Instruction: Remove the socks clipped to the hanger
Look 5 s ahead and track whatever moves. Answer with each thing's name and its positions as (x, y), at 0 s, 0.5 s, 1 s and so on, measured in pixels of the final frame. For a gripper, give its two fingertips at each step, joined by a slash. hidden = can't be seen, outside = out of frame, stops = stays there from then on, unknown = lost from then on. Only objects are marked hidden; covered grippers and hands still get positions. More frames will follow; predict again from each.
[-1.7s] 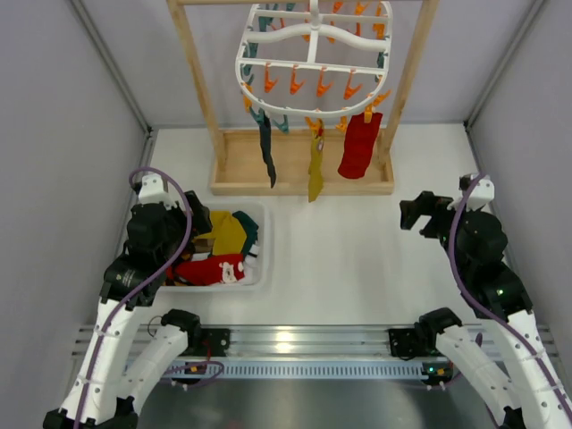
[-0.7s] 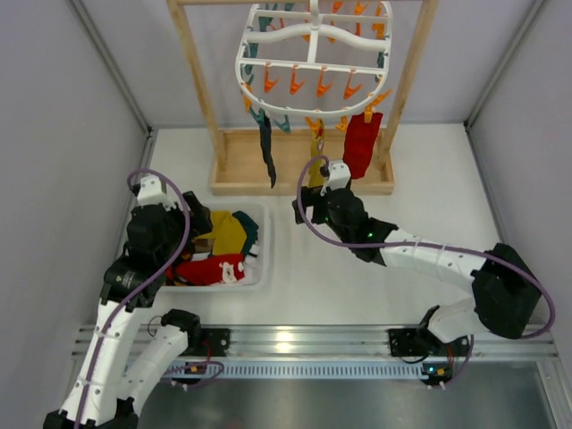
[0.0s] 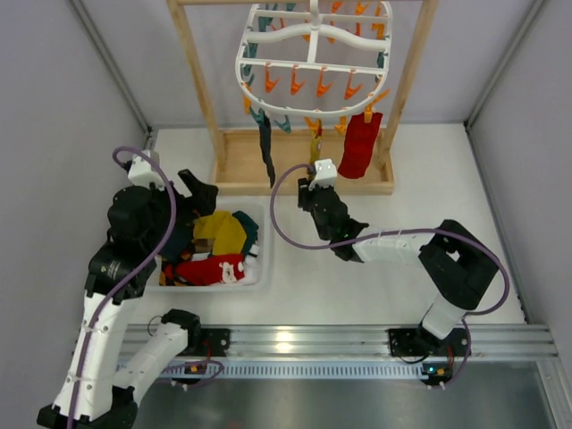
mustard yellow sock: (315, 162) (310, 162) (307, 163) hidden hidden (303, 182) (294, 209) (276, 212) (237, 228) (214, 246) (218, 245)
robot's left gripper: (185, 196)/(216, 187) (199, 159)/(232, 154) (278, 141)/(320, 149) (285, 125)/(324, 131) (293, 123)/(324, 128) (301, 120)/(309, 121) (295, 125)/(316, 129) (223, 142)/(266, 141) (139, 176)/(181, 161) (165, 181)/(207, 171) (208, 185)/(248, 182)
robot's right gripper: (301, 183)/(314, 180) (307, 185)/(307, 185) (293, 197)/(293, 197) (284, 200)/(285, 200) (281, 202)/(281, 202) (278, 203)/(278, 203) (289, 214)/(289, 214) (288, 205)/(288, 204) (218, 216)/(219, 215) (233, 230)/(252, 208) (291, 196)/(316, 184)

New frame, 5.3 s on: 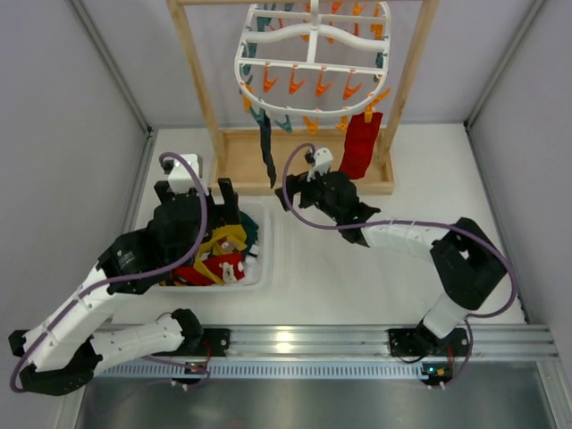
dark navy sock: (266, 150) (267, 150) (266, 150) hidden (263, 155) (262, 157) (269, 174) (263, 212) (256, 223) (235, 228) (196, 227)
red sock: (359, 146) (359, 145) (359, 146) (362, 144) (362, 143) (365, 141) (365, 142) (369, 138) (372, 129) stops
robot's left gripper: (196, 195)/(235, 194) (189, 199)/(228, 196) (192, 167)/(234, 159) (230, 128)/(272, 126) (230, 122)/(267, 121) (252, 115)/(277, 115) (264, 115)/(272, 115) (233, 136)/(269, 134) (168, 166)/(207, 156) (131, 185)/(170, 168) (102, 197)/(138, 173)
robot's right gripper: (276, 190)/(300, 180) (261, 175)/(274, 170) (266, 175)/(266, 175) (246, 197)/(246, 196) (243, 192)/(244, 192) (243, 199)/(244, 199) (246, 203)/(247, 202) (263, 204)/(263, 203) (259, 218)/(259, 217) (232, 224)/(232, 224) (195, 220)/(195, 220)

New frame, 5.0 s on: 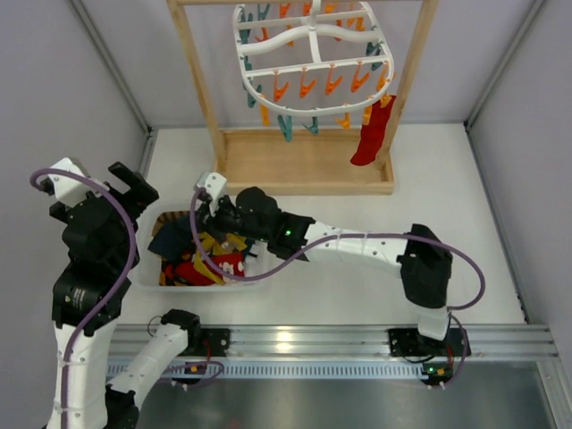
dark navy sock: (193, 227) (186, 239) (191, 242) (196, 244) stops
red sock: (374, 131) (374, 134) (373, 132) (373, 133) (373, 133) (372, 133) (368, 134) (353, 145) (316, 156) (273, 161) hidden
robot's left gripper: (101, 197)/(137, 172) (112, 194)/(149, 172) (115, 194)/(151, 172) (148, 188)/(184, 176) (190, 200)/(223, 197) (192, 200)/(225, 197) (197, 200)/(229, 198) (188, 173)/(221, 170) (241, 149)/(278, 154) (251, 115)/(294, 119) (246, 116)/(285, 119)
robot's right gripper: (190, 220)/(191, 220) (203, 262)/(203, 262) (194, 254)/(208, 232) (277, 213)/(301, 196) (364, 170)/(392, 172) (365, 158)/(386, 152) (362, 146)/(365, 143) (341, 164)/(342, 164) (296, 178)/(296, 178) (263, 189)/(263, 189) (259, 186)/(259, 186)

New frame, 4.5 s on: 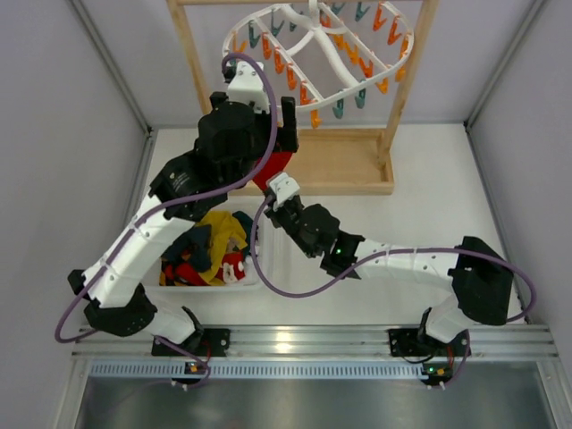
red sock: (273, 161) hidden hidden hidden (256, 208) (271, 218) (253, 231) (229, 249) (233, 256) stops
robot's left gripper: (250, 116)/(293, 119) (248, 116)/(287, 120) (234, 113)/(269, 113) (254, 118)/(276, 119) (260, 114)/(270, 115) (222, 143)/(262, 144) (159, 193)/(199, 187) (143, 207)/(182, 193) (138, 209)/(174, 192) (164, 217)/(200, 210) (169, 222)/(203, 215)
robot's right gripper: (263, 189)/(264, 189) (259, 186)/(259, 185) (255, 188)/(255, 188) (250, 190)/(250, 190) (250, 197)/(250, 197) (277, 211)/(277, 210) (248, 219)/(248, 219) (231, 260)/(231, 260) (220, 253)/(235, 231) (286, 213)/(315, 196) (383, 192)/(422, 193)

